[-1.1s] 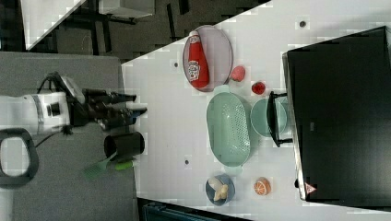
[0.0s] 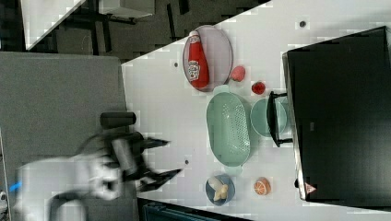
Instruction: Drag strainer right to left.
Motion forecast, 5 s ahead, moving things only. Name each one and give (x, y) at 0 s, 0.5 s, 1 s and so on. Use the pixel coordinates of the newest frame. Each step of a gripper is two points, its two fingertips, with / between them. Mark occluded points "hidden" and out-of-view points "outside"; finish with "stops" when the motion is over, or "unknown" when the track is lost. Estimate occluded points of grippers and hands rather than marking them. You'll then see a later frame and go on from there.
green oval strainer: (230, 129) (230, 129) (230, 130) (230, 132) (225, 129) (216, 130) (205, 131) (194, 132) (183, 132) (172, 133) (162, 135)
black robot gripper: (170, 142)/(183, 170) (197, 128)/(207, 154) (222, 119)/(228, 143) (234, 124)/(238, 146) (223, 119)/(227, 142) (212, 119)/(216, 142) (201, 120)/(205, 142) (192, 121)/(194, 143) (182, 122)/(184, 143) (173, 123)/(175, 142) (168, 124)/(170, 144)

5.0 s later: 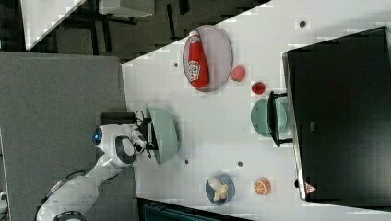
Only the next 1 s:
black robot gripper: (167, 125)/(169, 144) (162, 127)/(164, 147) (156, 129)/(158, 149)

